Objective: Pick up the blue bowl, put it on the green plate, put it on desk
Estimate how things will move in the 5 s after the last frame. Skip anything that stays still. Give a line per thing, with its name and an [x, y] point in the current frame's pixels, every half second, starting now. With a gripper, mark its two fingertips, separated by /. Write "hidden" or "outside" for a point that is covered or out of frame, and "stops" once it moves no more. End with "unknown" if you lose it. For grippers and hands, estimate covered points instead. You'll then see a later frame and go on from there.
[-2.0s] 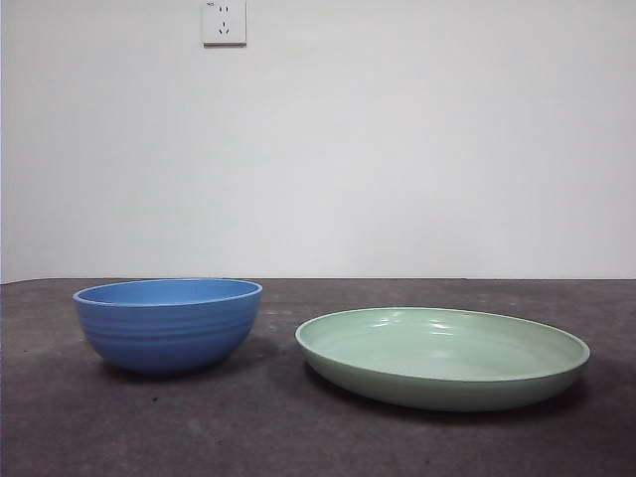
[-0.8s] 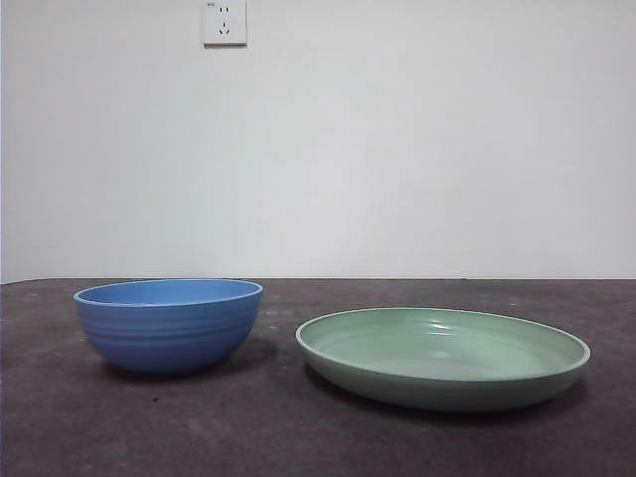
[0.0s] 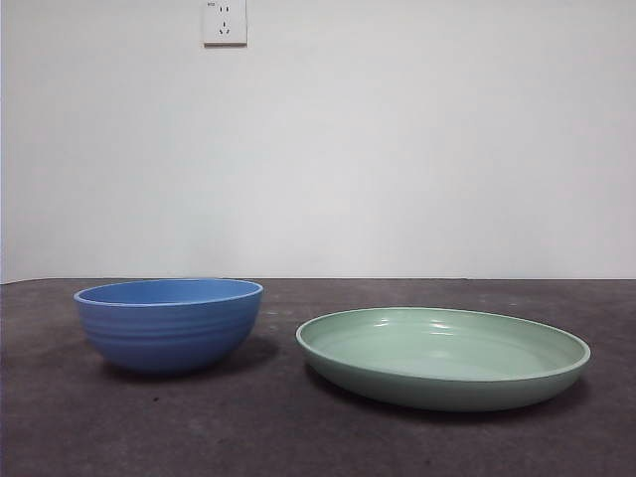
blue bowl: [168, 326] [168, 326] [168, 326] [168, 326] [168, 326] [168, 326] [168, 326] [167, 316] [172, 289] [236, 199] [349, 195]
left gripper: outside outside [84, 3]/[86, 0] [79, 16]/[83, 0] [42, 138]/[134, 70] [46, 250]/[140, 196] [69, 312]/[146, 272] [80, 316]/[121, 301] [87, 289]/[107, 285] [158, 197]/[172, 191] [272, 206]/[284, 197]
right gripper: outside [525, 2]/[530, 7] [550, 35]/[554, 41] [555, 44]/[559, 50] [556, 46]/[560, 52] [556, 46]/[560, 52] [556, 46]/[560, 52] [556, 46]/[560, 52] [573, 34]/[578, 41] outside outside

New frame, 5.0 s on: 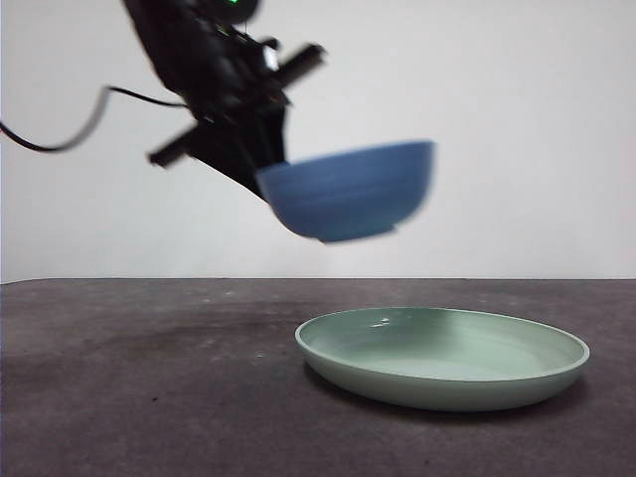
blue bowl: [347, 192] [413, 279] [436, 314] [434, 321] stops
left gripper: [269, 203]/[281, 194] [327, 272]/[341, 267] [335, 282]/[365, 271] [291, 234]/[363, 206] [251, 141]/[340, 89] outside outside outside outside outside outside

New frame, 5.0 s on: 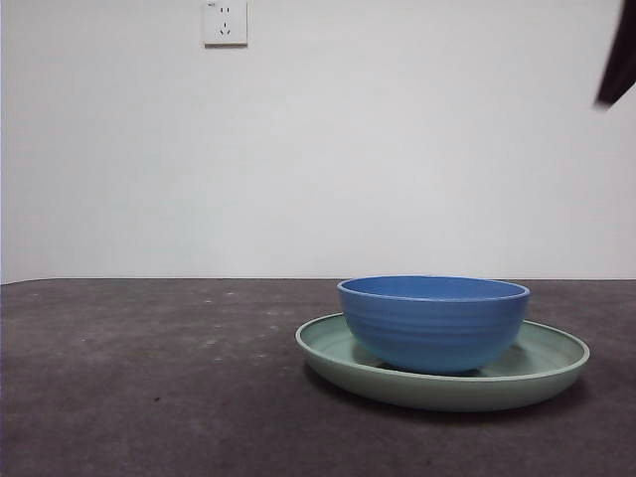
blue bowl: [433, 324] [433, 324] [433, 324] [426, 324] [385, 299] [281, 254] [179, 285] [154, 316] [140, 320] [141, 320] [172, 319]
green plate: [442, 359] [442, 359] [442, 359] [438, 360] [398, 337] [287, 285] [179, 315] [154, 347] [142, 352] [145, 352] [177, 351]
right gripper: [600, 105]/[634, 124] [552, 215]/[634, 245] [544, 308]/[625, 334] [536, 356]/[581, 365] [503, 322]/[536, 312] [396, 276]/[418, 272] [294, 305]/[309, 308] [273, 333]/[289, 338] [255, 332]/[280, 345] [254, 327]/[288, 344] [303, 334]/[317, 334]

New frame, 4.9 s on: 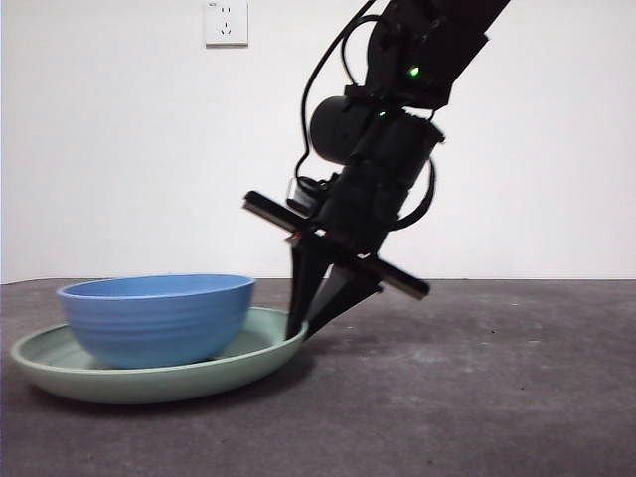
blue bowl: [156, 322] [232, 310] [243, 321] stops
green plate: [159, 354] [244, 342] [249, 354] stops
right gripper: [289, 339]/[303, 340] [356, 317]/[373, 310] [361, 316]/[422, 326] outside outside outside outside outside outside outside outside

